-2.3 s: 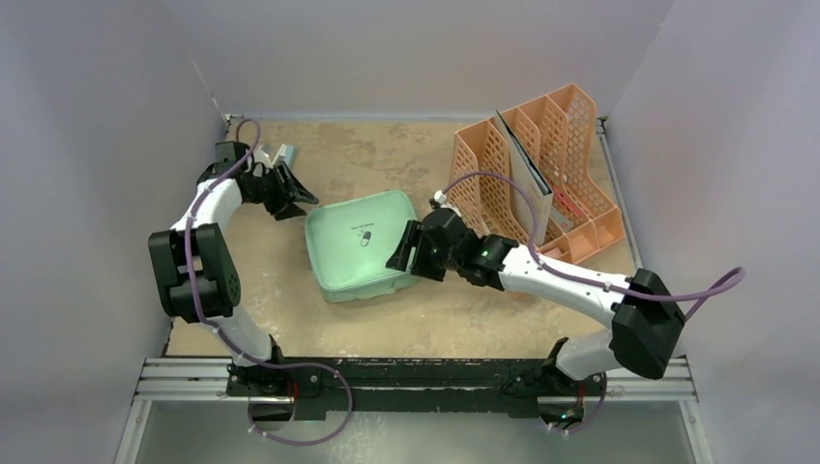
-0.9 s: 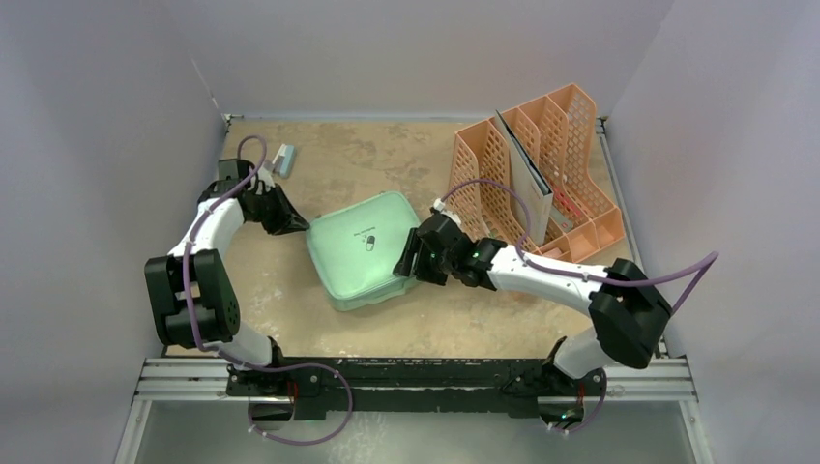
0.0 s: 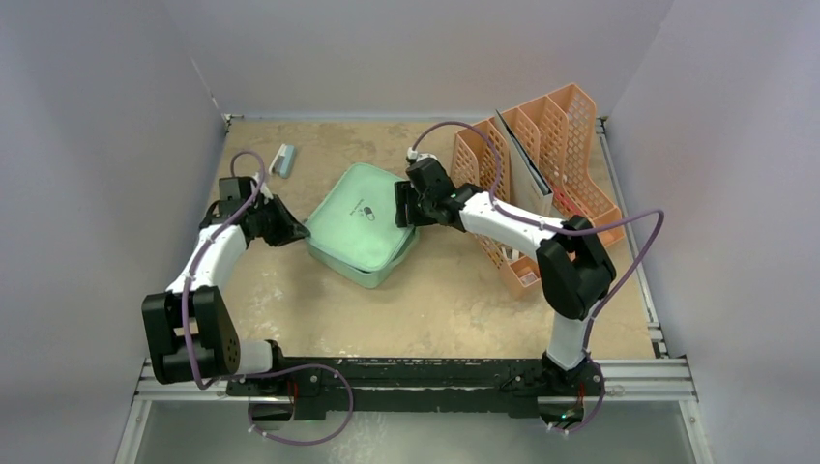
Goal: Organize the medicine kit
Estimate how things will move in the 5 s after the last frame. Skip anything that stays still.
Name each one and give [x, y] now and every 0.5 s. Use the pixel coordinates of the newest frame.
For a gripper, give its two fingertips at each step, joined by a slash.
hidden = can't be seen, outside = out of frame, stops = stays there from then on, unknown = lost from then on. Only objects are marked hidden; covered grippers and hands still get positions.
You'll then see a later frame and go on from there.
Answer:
robot's left gripper: [308, 234]/[311, 232] [299, 225]/[308, 218] [288, 218]/[301, 207] [299, 217]/[309, 207] [307, 215]/[311, 209] [308, 214]/[309, 212] [300, 220]/[303, 216] [291, 229]/[298, 216] [293, 226]/[300, 215] [298, 223]/[306, 215] [300, 228]/[301, 227]
robot's right gripper: [395, 222]/[416, 219] [391, 217]/[415, 209] [384, 223]/[405, 213] [357, 256]/[373, 239] [354, 270]/[368, 252] [345, 269]/[361, 250] [344, 269]/[359, 248] [336, 271]/[351, 249] [358, 254]/[379, 237] [379, 244]/[405, 245] [380, 246]/[403, 249]

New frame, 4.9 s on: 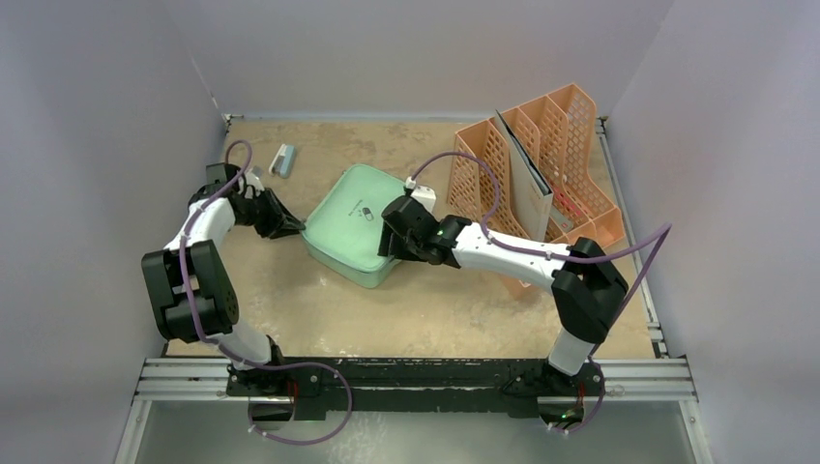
robot's left gripper: [301, 229]/[304, 226] [298, 231]/[301, 228] [294, 224]/[302, 215] [306, 228]/[311, 223] [321, 245]/[325, 241] [331, 258]/[334, 255] [331, 257]/[339, 249] [322, 241]/[332, 234] [296, 217]/[306, 209] [305, 228]/[314, 221] [311, 236]/[319, 229]
robot's right gripper: [381, 247]/[404, 250] [380, 248]/[401, 250] [380, 247]/[399, 249] [384, 234]/[403, 233] [390, 216]/[409, 212] [383, 208]/[403, 200] [378, 199]/[403, 190] [388, 200]/[415, 192] [367, 257]/[391, 250] [369, 260]/[390, 257] [387, 241]/[405, 239]

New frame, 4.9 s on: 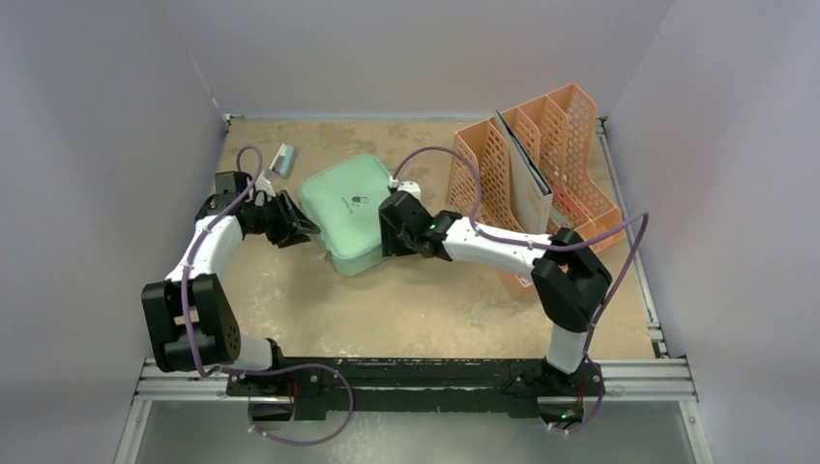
robot's left gripper: [311, 236]/[319, 229] [314, 233]/[321, 226] [288, 176]/[300, 167] [293, 174]/[307, 165] [300, 177]/[307, 173] [306, 212]/[310, 209] [307, 222]/[312, 219] [308, 224]/[313, 221] stops
robot's right gripper: [385, 246]/[403, 244] [390, 211]/[408, 209] [387, 202]/[411, 199] [373, 231]/[396, 223] [378, 240]/[400, 232] [381, 250]/[402, 243] [377, 264]/[398, 259] [376, 257]/[392, 254] [378, 255]/[391, 253] [389, 252]/[390, 252] [395, 252]/[396, 252]

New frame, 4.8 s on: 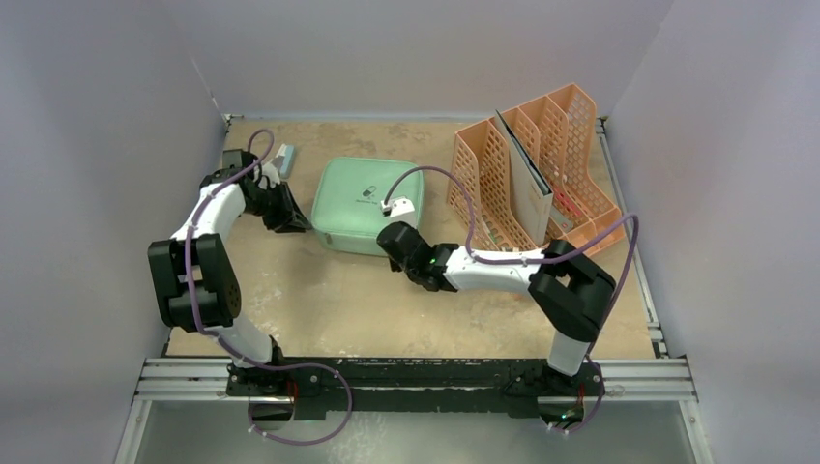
mint green medicine kit case: [368, 206] [364, 211] stops
robot's left gripper: [306, 228]/[311, 225] [294, 218]/[307, 209] [317, 245]/[326, 232] [326, 247]/[331, 238] stops
robot's right gripper: [396, 249]/[396, 249] [381, 262]/[382, 262] [353, 274]/[353, 274] [352, 274]/[352, 274] [364, 272]/[364, 272] [371, 270]/[371, 270] [359, 273]/[378, 263] [352, 259]/[375, 241] [353, 251]/[377, 234] [343, 266]/[367, 252] [351, 264]/[372, 255]

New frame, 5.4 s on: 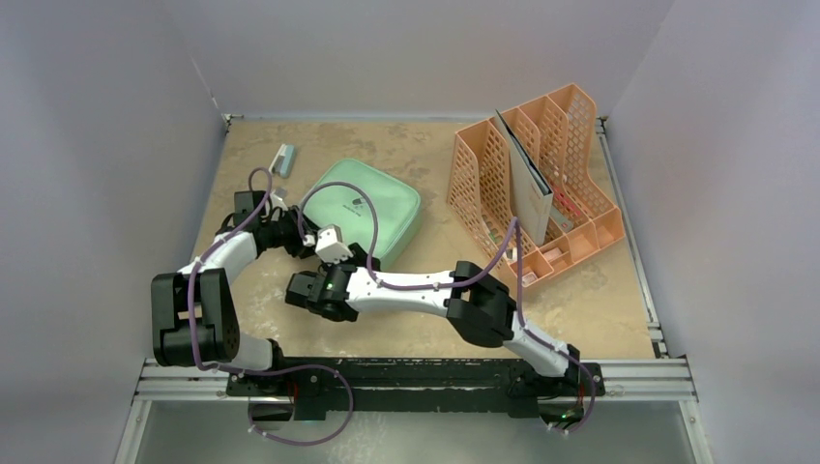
mint green medicine kit case: [359, 215] [359, 215] [359, 215] [359, 215] [359, 215] [359, 215] [358, 215] [353, 216] [345, 221] [339, 226] [337, 227]
robot's left gripper: [331, 244]/[335, 238] [330, 244]/[335, 238] [330, 244]/[334, 237] [327, 243]/[331, 237] [327, 244]/[331, 238] [326, 244]/[330, 238] [325, 244]/[329, 238] [317, 237]/[325, 227] [317, 249]/[327, 237] [310, 258]/[321, 243] [305, 276]/[316, 259]
robot's right gripper: [365, 263]/[378, 258] [374, 265]/[375, 265] [373, 265]/[373, 265] [378, 269]/[378, 269] [378, 268]/[378, 268] [384, 267]/[384, 267] [392, 260]/[392, 260] [380, 264]/[380, 264] [342, 281]/[342, 281] [336, 282]/[336, 282] [331, 281]/[331, 281]

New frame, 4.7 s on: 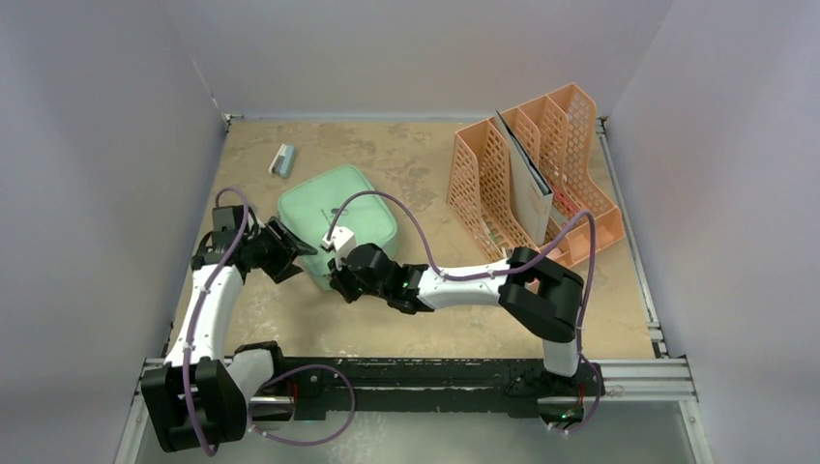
mint green medicine kit case: [337, 227] [337, 227] [338, 224] [338, 223] [337, 222] [338, 219] [351, 212] [363, 207] [362, 212] [355, 218] [355, 220]
robot's left gripper: [303, 266]/[315, 250] [312, 274]/[320, 260] [317, 266]/[318, 264] [317, 266]/[319, 264] [318, 266]/[319, 263] [318, 264]/[319, 262] [319, 258]/[320, 255] [311, 226]/[313, 223] [292, 224]/[304, 210] [320, 257]/[327, 244] [324, 254]/[325, 252]
robot's right gripper: [332, 281]/[332, 281] [330, 281]/[330, 281] [339, 278]/[339, 278] [352, 271]/[352, 271] [369, 258]/[369, 258] [384, 246]/[384, 246] [402, 236]/[402, 236] [394, 254]/[394, 254] [364, 268]/[364, 268] [339, 276]/[339, 276] [341, 279]/[341, 279]

